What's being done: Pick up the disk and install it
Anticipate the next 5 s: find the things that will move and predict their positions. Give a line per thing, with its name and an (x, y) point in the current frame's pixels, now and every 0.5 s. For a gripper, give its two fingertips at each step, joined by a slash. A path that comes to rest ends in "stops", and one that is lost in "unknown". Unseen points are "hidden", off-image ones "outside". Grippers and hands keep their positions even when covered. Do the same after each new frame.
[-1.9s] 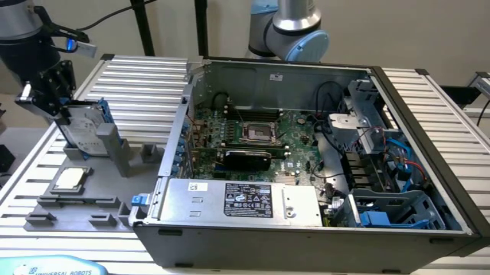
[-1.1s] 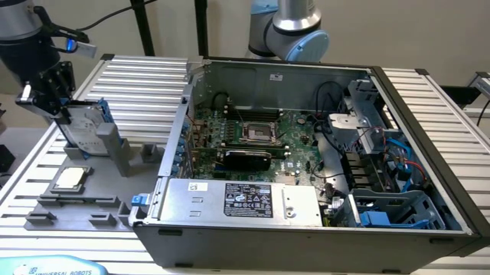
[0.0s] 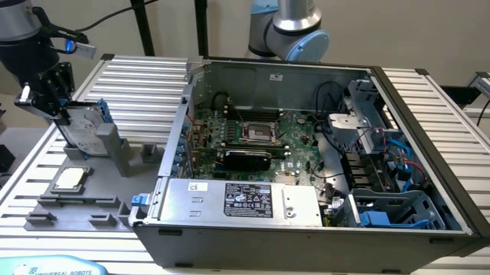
hard disk in blue caddy: (90, 131) (90, 131) (89, 129) (87, 126) (84, 121) (79, 112) (75, 103) (70, 95) (69, 85) (74, 74) (79, 64)
gripper: (71, 118)/(66, 126) (71, 118)/(66, 126) (71, 118)/(66, 126) (69, 116)/(64, 123) (66, 110)/(60, 117) (61, 101)/(56, 109) (57, 92)/(51, 99) (53, 82)/(46, 89) (49, 71)/(42, 78) (51, 59)/(44, 67) (57, 48)/(50, 55)

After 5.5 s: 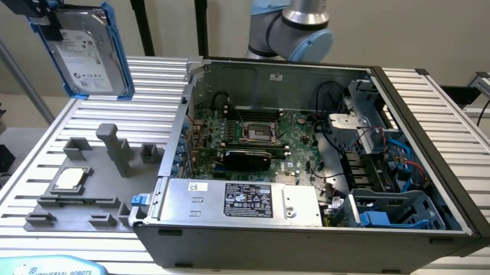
hard disk in blue caddy: (83, 53) (93, 47) (103, 41) (116, 40) (131, 40) (146, 40) (163, 41) (180, 42) (196, 44) (213, 45) (231, 48)
gripper: (64, 36)/(56, 43) (72, 26)/(64, 33) (83, 22)/(76, 29) (95, 19)/(89, 26) (109, 19)/(103, 26) (124, 18)/(118, 25) (139, 18)/(134, 25) (155, 19)/(151, 27) (171, 20)/(168, 28) (189, 22)/(186, 30) (206, 25)/(205, 34)

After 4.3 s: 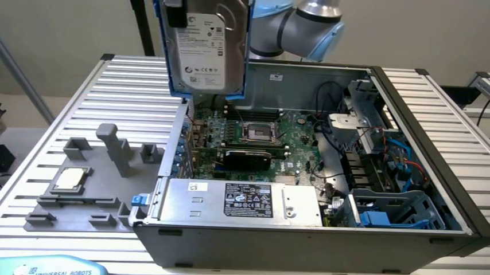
hard disk in blue caddy: (206, 44) (224, 47) (242, 50) (260, 54) (278, 59) (295, 63) (315, 67) (336, 73) (354, 79) (371, 85) (388, 92)
gripper: (182, 21)/(179, 29) (200, 24)/(198, 32) (217, 27)/(217, 36) (235, 31)/(235, 41) (253, 36)/(254, 46) (271, 40)/(273, 51) (289, 45)/(292, 56) (307, 50)/(311, 62) (323, 56)/(329, 68) (340, 62)/(346, 75) (356, 68)/(364, 82)

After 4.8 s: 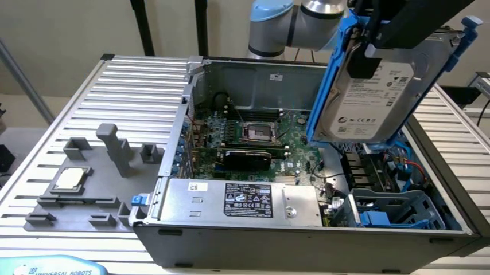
hard disk in blue caddy: (382, 89) (398, 96) (414, 103) (438, 112) (451, 120) (460, 129) (461, 132) (460, 132) (460, 132) (457, 134) (451, 139)
gripper: (350, 66)/(357, 79) (366, 73)/(375, 87) (384, 79)/(393, 94) (406, 86)/(417, 101) (427, 96)/(440, 112) (438, 106)/(450, 122) (436, 109)/(449, 125) (436, 109)/(449, 125) (436, 109)/(449, 125) (433, 111)/(446, 127) (428, 116)/(440, 132)

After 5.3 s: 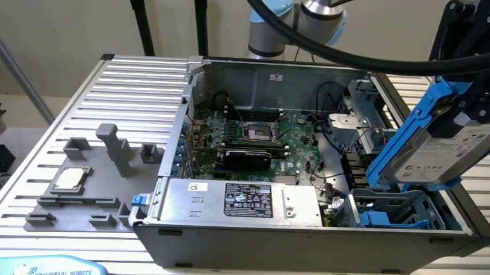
hard disk in blue caddy: (446, 143) (440, 148) (435, 153) (431, 157) (428, 160) (425, 163) (423, 166) (420, 169) (418, 171) (416, 172) (414, 174)
gripper: (425, 119)/(436, 136) (421, 124)/(431, 140) (417, 130)/(427, 146) (415, 136)/(425, 153) (414, 140)/(424, 157) (412, 144)/(422, 161) (411, 147)/(420, 164) (409, 150)/(418, 167) (407, 153)/(416, 169) (406, 154)/(415, 171) (404, 156)/(413, 173)

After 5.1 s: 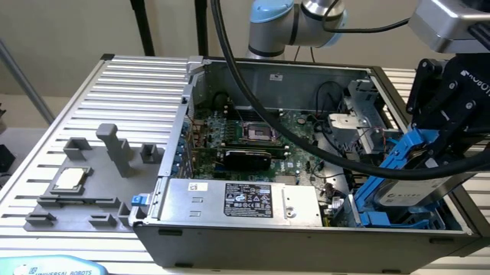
hard disk in blue caddy: (413, 174) (412, 175) (410, 177) (408, 178) (407, 180) (404, 182) (402, 184) (400, 186) (398, 188) (396, 190) (395, 192)
gripper: (404, 156)/(412, 173) (402, 157)/(410, 174) (400, 158)/(408, 175) (398, 159)/(405, 175) (395, 160)/(403, 176) (393, 162)/(400, 178) (390, 163)/(397, 179) (388, 166)/(395, 181) (387, 168)/(393, 184) (385, 170)/(391, 186) (383, 173)/(389, 188)

